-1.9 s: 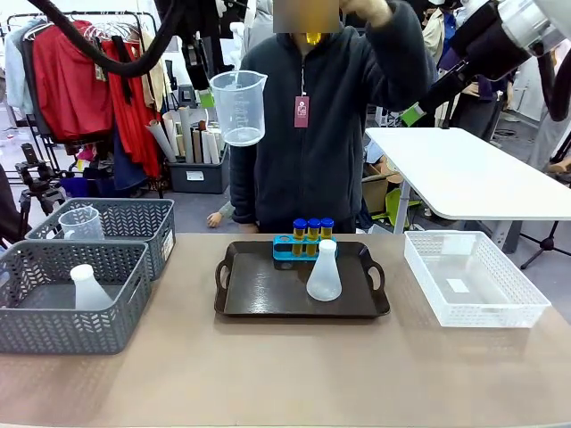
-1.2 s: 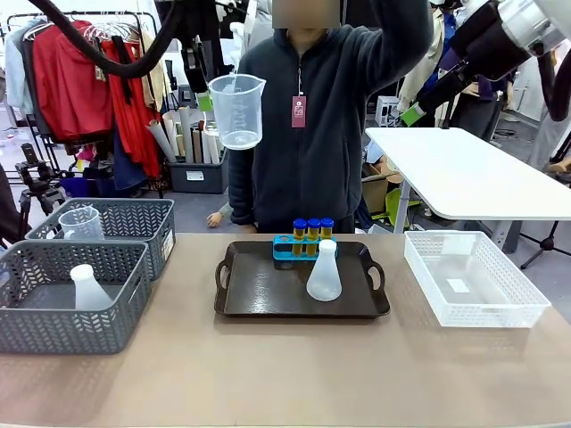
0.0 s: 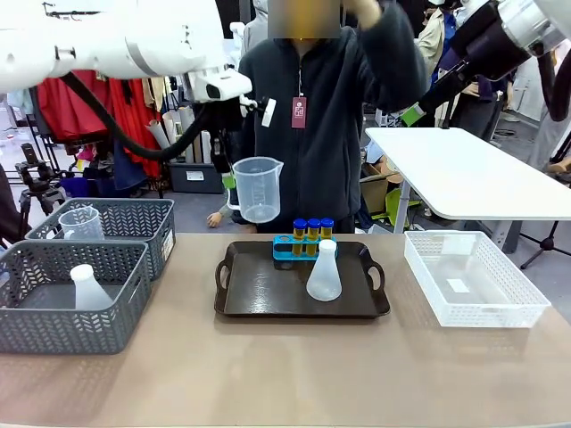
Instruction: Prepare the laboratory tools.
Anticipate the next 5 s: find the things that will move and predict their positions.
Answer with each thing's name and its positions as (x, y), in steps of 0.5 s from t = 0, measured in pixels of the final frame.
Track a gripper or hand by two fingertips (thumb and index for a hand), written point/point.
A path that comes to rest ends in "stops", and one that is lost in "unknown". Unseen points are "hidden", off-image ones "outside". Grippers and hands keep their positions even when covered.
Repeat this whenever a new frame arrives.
clear plastic measuring cup: (257, 189) (258, 204) (256, 207) (249, 200) (248, 200) (252, 204) (259, 219) (267, 239) (267, 251) (265, 261) (264, 265)
blue-capped test tube with amber liquid: (302, 12) (288, 123) (282, 205) (284, 231) (284, 237) stops
hand on the right: (321, 4)/(309, 0) (287, 103)/(285, 104) (282, 186)/(280, 195) (284, 210)/(282, 221) (303, 197)/(307, 208) (353, 213)/(359, 222) (373, 232)/(378, 240) (363, 233)/(369, 241) outside outside outside
robot's left gripper: (232, 190)/(233, 187) (234, 209)/(235, 206) (232, 206)/(233, 203) (224, 199)/(225, 196) (223, 198)/(224, 196) (225, 199)/(226, 197) (238, 220)/(239, 218) (244, 236)/(245, 234) (247, 252)/(247, 249) (243, 258)/(244, 255) (241, 264)/(242, 261)

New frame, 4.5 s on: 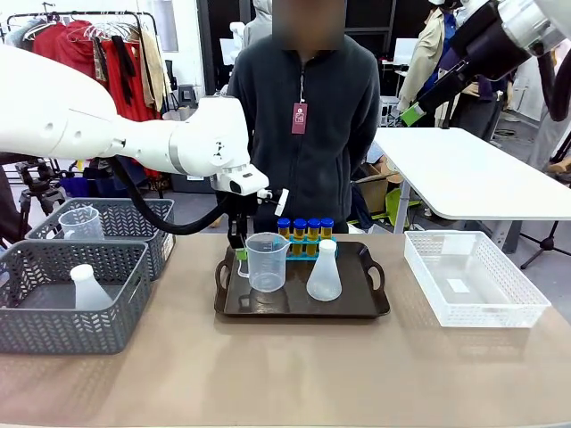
robot's left gripper: (243, 258)/(244, 255) (241, 264)/(242, 261) (240, 266)/(243, 257) (238, 265)/(244, 246) (237, 262)/(243, 242) (237, 262)/(243, 243) (237, 262)/(243, 242) (219, 232)/(224, 213) (210, 177)/(209, 162) (202, 125)/(202, 112) (191, 110)/(195, 97)

